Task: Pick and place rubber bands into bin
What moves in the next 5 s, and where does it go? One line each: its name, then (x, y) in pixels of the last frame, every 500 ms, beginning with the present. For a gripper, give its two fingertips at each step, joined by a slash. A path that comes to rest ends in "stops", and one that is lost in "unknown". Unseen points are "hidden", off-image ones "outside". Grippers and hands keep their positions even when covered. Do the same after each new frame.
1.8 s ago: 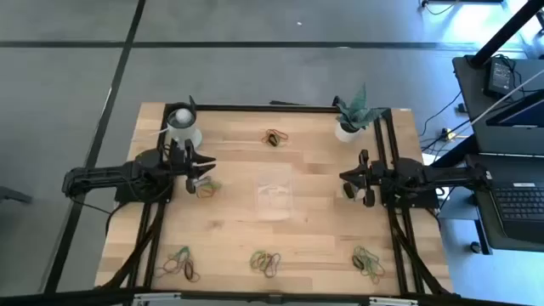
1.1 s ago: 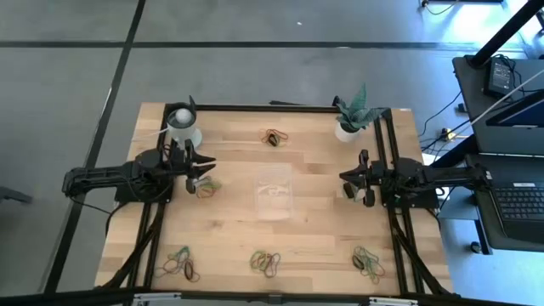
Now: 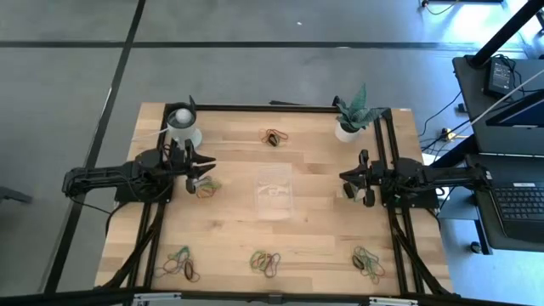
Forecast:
robot's right gripper: (340, 177)/(340, 175) (341, 175)/(341, 173) (337, 162)/(337, 162) (293, 142)/(293, 142) (264, 123)/(266, 121) (267, 135)/(274, 130) (270, 142)/(277, 138) (273, 142)/(273, 142) (269, 131)/(269, 131) (271, 152)/(271, 151) (270, 181)/(270, 181)

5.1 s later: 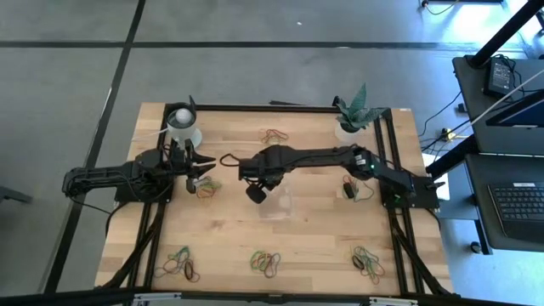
robot's left gripper: (216, 160)/(216, 165) (216, 160)/(216, 165) (216, 160)/(216, 165) (216, 160)/(216, 165) (216, 160)/(216, 165) (216, 160)/(216, 164) (214, 156)/(214, 161) (223, 153)/(224, 157) (239, 156)/(240, 157) (244, 166)/(244, 166) (225, 162)/(227, 165)
robot's right gripper: (270, 183)/(270, 183) (272, 194)/(272, 194) (272, 197)/(274, 194) (271, 194)/(276, 189) (273, 193)/(277, 188) (286, 192)/(286, 190) (301, 186)/(301, 186) (333, 181)/(333, 181) stops

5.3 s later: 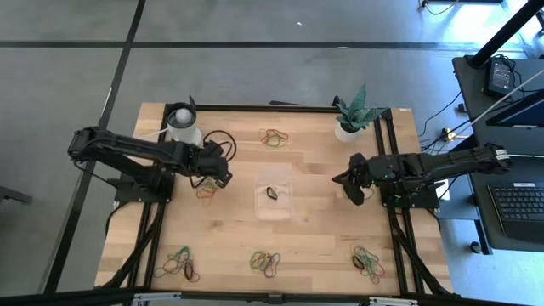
green rubber band: (212, 186) hidden hidden hidden hidden hidden hidden hidden (220, 196) stops
robot's left gripper: (216, 163)/(221, 167) (207, 182)/(211, 182) (206, 205)/(209, 205) (205, 198)/(208, 199) (207, 202)/(210, 203) (207, 204)/(207, 204) (207, 203)/(207, 203) (204, 182)/(204, 183) (210, 167)/(210, 167) (213, 160)/(213, 160) (208, 170)/(208, 170)

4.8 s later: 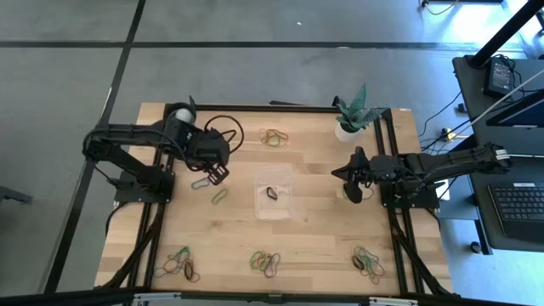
robot's left gripper: (212, 162)/(213, 162) (199, 181)/(199, 182) (196, 188)/(196, 188) (190, 191)/(190, 191) (190, 191)/(192, 192) (185, 190)/(191, 193) (207, 187)/(212, 188) (205, 190)/(209, 192) (206, 192)/(206, 192) (207, 191)/(207, 191) (227, 179)/(227, 179)

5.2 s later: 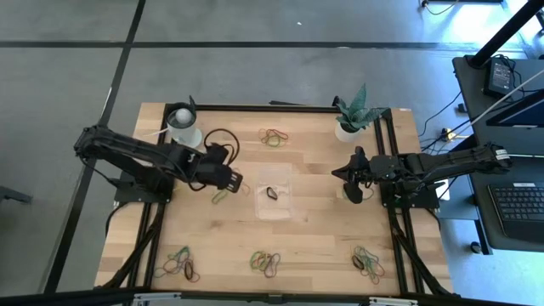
red rubber band: (241, 184) (263, 168) (280, 183) stops
robot's left gripper: (233, 171)/(233, 171) (264, 155)/(264, 155) (275, 172)/(275, 172) (275, 188)/(275, 188) (271, 184)/(271, 184) (247, 176)/(247, 176) (230, 177)/(230, 177) (223, 174)/(223, 174) stops
robot's right gripper: (332, 174)/(332, 173) (332, 174)/(332, 173) (332, 174)/(332, 173) (332, 174)/(332, 173) (332, 174)/(332, 173) (331, 174)/(331, 174) (323, 169)/(323, 169) (349, 214)/(350, 213) (363, 236)/(366, 231) (374, 251)/(377, 246) (369, 257)/(372, 253)

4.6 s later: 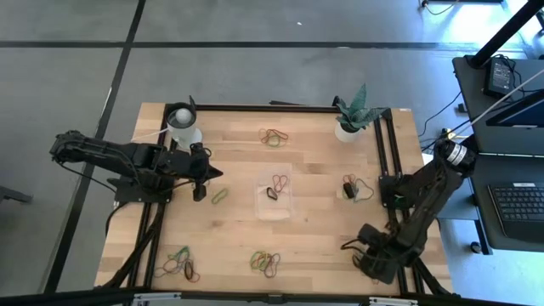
robot's right gripper: (372, 254)/(375, 249) (368, 258)/(371, 254) (366, 259)/(369, 255) (368, 257)/(368, 256) (369, 257)/(370, 257) (366, 254)/(367, 254) (366, 255)/(367, 254) (366, 255)/(367, 254) (366, 254)/(367, 254) (364, 241)/(365, 240) (363, 237)/(364, 237)

